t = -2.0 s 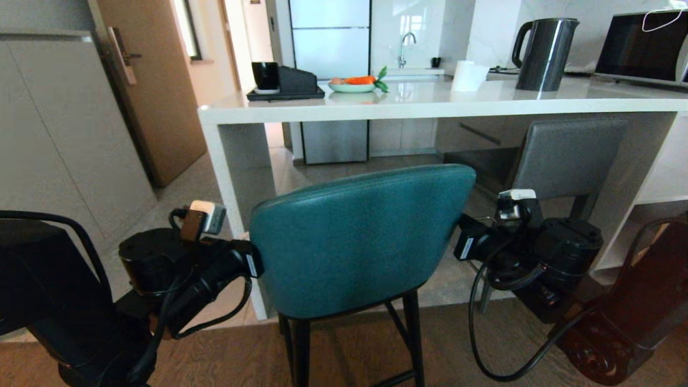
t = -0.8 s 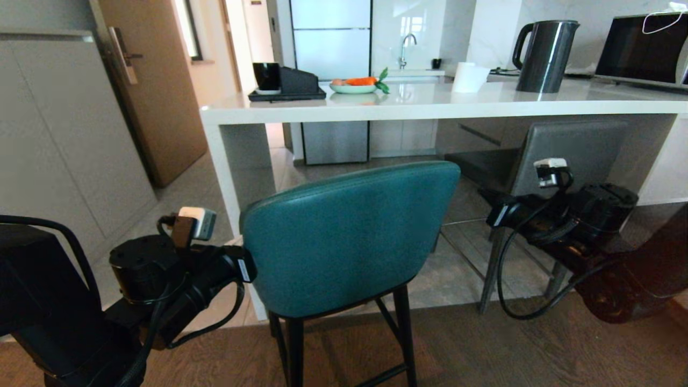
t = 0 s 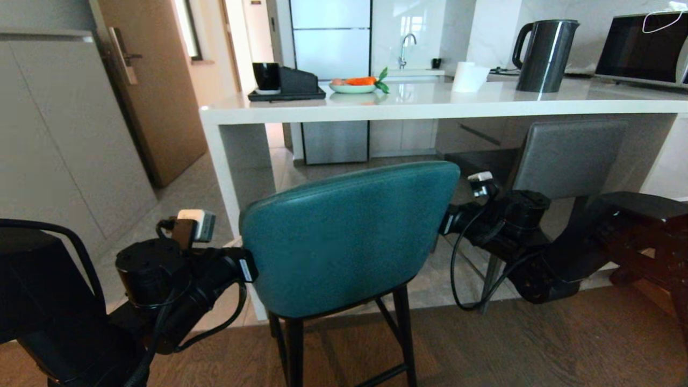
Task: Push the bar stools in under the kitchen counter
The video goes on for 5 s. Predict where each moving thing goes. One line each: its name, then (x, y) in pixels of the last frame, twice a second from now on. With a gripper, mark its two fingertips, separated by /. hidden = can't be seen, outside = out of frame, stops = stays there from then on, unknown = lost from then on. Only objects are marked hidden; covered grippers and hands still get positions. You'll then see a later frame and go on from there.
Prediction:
teal bar stool: (346, 269) (355, 276) (363, 284) (360, 283) stops
robot's left gripper: (261, 237)/(262, 237) (262, 238)/(263, 238) (264, 237)/(266, 237) (265, 243)/(267, 243) (266, 243)/(268, 243) (226, 242)/(228, 242) (160, 230)/(162, 229) (112, 210)/(114, 210) outside stops
robot's right gripper: (417, 199)/(418, 199) (425, 213)/(426, 213) (447, 226)/(448, 225) (439, 218)/(440, 217) (431, 216)/(432, 216) (467, 220)/(468, 220) (542, 189)/(544, 189) (629, 160)/(631, 160) outside stops

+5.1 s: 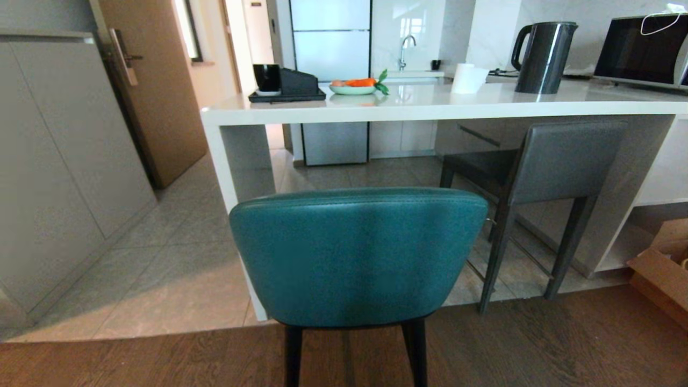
teal bar stool: (357, 283) (357, 283) (357, 283) (357, 283) (357, 283) (357, 283) (357, 283) (357, 283) (357, 283) (347, 283) (334, 283)

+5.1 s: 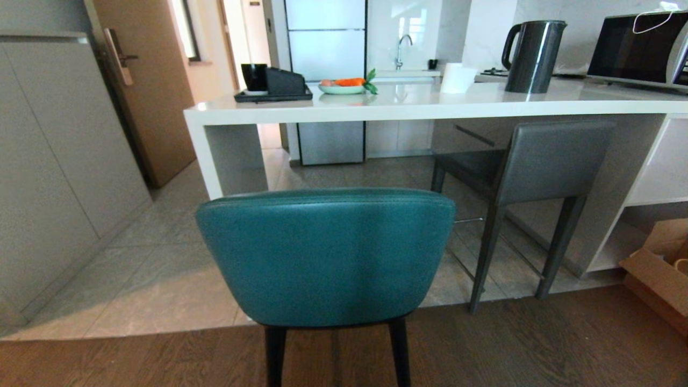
teal bar stool: (330, 283) (271, 283) (219, 284) (178, 284) (153, 285) (142, 293) (135, 305) (128, 308) (109, 307) (92, 307) (76, 306)
grey bar stool: (523, 199) (499, 200) (475, 200) (451, 201) (432, 201) (430, 205) (435, 210) (432, 212) (409, 213) (388, 213) (369, 213)

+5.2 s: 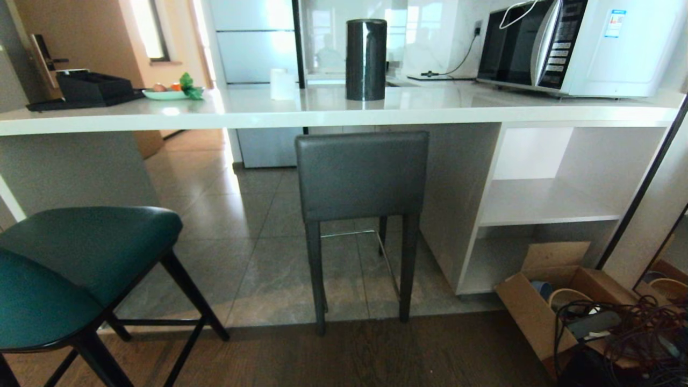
teal bar stool: (70, 305) (52, 326) (27, 349) (17, 361) (12, 370) (11, 372) (11, 372) (11, 372) (11, 372) hidden hidden
grey bar stool: (361, 213) (365, 227) (369, 246) (374, 270) (380, 291) stops
robot's left gripper: outside outside outside outside outside outside outside outside (32, 317)/(34, 318) (147, 259)/(149, 259) (203, 254)/(204, 254)
robot's right gripper: outside outside outside outside outside outside outside outside outside (595, 245)/(597, 245) (540, 239)/(542, 238)

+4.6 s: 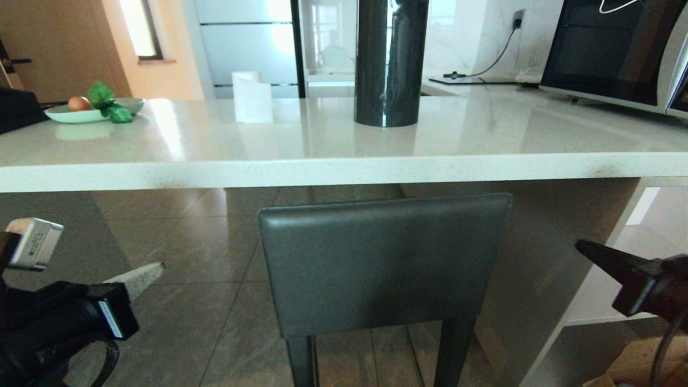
robot's left gripper: (159, 259)/(160, 259) (213, 251)/(215, 251) (242, 263)/(244, 263) (238, 278)/(240, 278) (237, 295)/(261, 296) (228, 282)/(266, 287) (231, 271)/(261, 285) (244, 271)/(271, 291) (247, 264)/(275, 279) (257, 260)/(285, 274) (275, 259)/(301, 276)
robot's right gripper: (581, 238)/(583, 238) (533, 238)/(534, 238) (514, 252)/(515, 252) (524, 278)/(525, 278) (519, 281)/(520, 280) (520, 264)/(521, 263) (527, 262)/(527, 261) (534, 244)/(534, 243) (510, 248)/(509, 247) (487, 248)/(486, 247) (472, 246)/(471, 246)

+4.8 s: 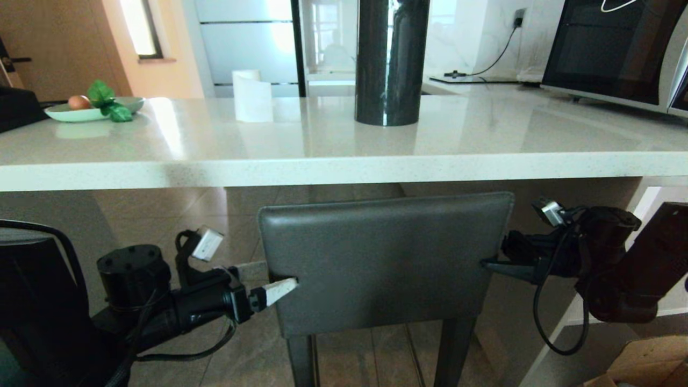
teal bar stool: hidden hidden hidden hidden (11, 372) hidden hidden hidden (15, 363) (21, 354) (24, 350)
grey bar stool: (382, 296) (382, 296) (376, 303) (370, 313) (368, 327) (368, 327) (366, 327) (365, 327) (374, 322) stops
robot's left gripper: (268, 257)/(295, 273) (286, 262)/(311, 284) (282, 259)/(307, 281) (274, 270)/(298, 294) (275, 298)/(290, 342) (273, 289)/(292, 331) (268, 283)/(287, 322) (268, 282)/(288, 322) (268, 279)/(288, 319) stops
robot's right gripper: (476, 245)/(476, 245) (466, 253)/(465, 252) (465, 276)/(464, 275) (469, 286)/(468, 285) (473, 290)/(472, 289) (470, 292)/(469, 291) (458, 316)/(457, 315) stops

